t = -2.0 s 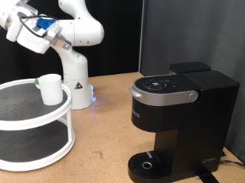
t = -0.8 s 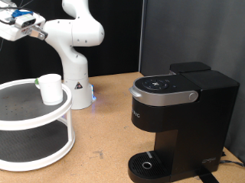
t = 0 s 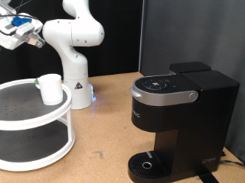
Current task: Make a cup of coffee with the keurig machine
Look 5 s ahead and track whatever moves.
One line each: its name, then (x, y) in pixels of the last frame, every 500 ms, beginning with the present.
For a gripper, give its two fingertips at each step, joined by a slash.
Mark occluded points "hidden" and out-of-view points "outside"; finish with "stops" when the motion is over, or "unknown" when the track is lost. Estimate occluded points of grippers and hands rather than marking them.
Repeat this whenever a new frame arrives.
white mug with green-taped handle: (50, 89) (50, 89) (50, 89) (50, 89) (50, 89) (50, 89) (50, 89) (51, 88) (51, 88) (54, 80) (64, 82)
white robot gripper: (41, 46)/(44, 43) (41, 54)/(44, 51) (35, 62)/(42, 58) (27, 73)/(41, 66) (26, 86)/(43, 76) (30, 91)/(46, 80) (34, 89)/(45, 80) (39, 86)/(42, 82) (39, 86)/(41, 83) (40, 79)/(43, 76) (50, 80)/(52, 77)

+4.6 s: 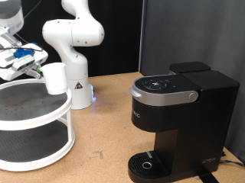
white mug with green-taped handle: (54, 78) (66, 83) (78, 87) (87, 94) (94, 105) (100, 116) (104, 126) (106, 131) (110, 132) (114, 134) (119, 137)
white robot gripper: (41, 77)/(43, 74) (52, 80)/(55, 77) (64, 84)/(66, 81) (73, 90)/(76, 87) (80, 101)/(82, 98) (86, 112)/(89, 109) (90, 121)/(93, 118) (93, 126)/(95, 123) (96, 127)/(99, 124) (100, 129)/(103, 126) (105, 132)/(108, 129)

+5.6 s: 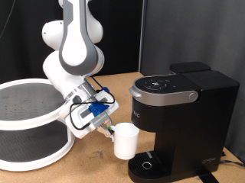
white mug with green-taped handle: (125, 140) (133, 143) (144, 147) (147, 150) (147, 151) (142, 149) stops
white robot gripper: (110, 135)/(113, 132) (119, 137)/(121, 134) (129, 142)/(131, 139) (132, 146)/(135, 143) (130, 150)/(136, 143) (122, 152)/(133, 137) (117, 147)/(130, 131) (117, 139)/(130, 122) (116, 131)/(130, 114) (117, 120)/(130, 103) (118, 105)/(131, 88)

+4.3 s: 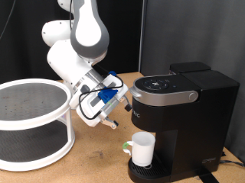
white robot gripper: (116, 126)/(129, 109) (118, 111)/(130, 94) (119, 97)/(132, 78) (121, 81)/(133, 63) (128, 65)/(137, 51) (136, 49)/(141, 38) (142, 37)/(145, 28) (151, 34)/(150, 28) (164, 35)/(153, 30) (168, 42)/(152, 36) (166, 51)/(149, 45)

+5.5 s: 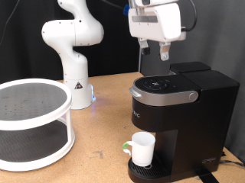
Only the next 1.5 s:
white robot gripper: (163, 59)/(146, 54) (162, 67)/(149, 63) (160, 75)/(152, 73) (158, 83)/(154, 82)

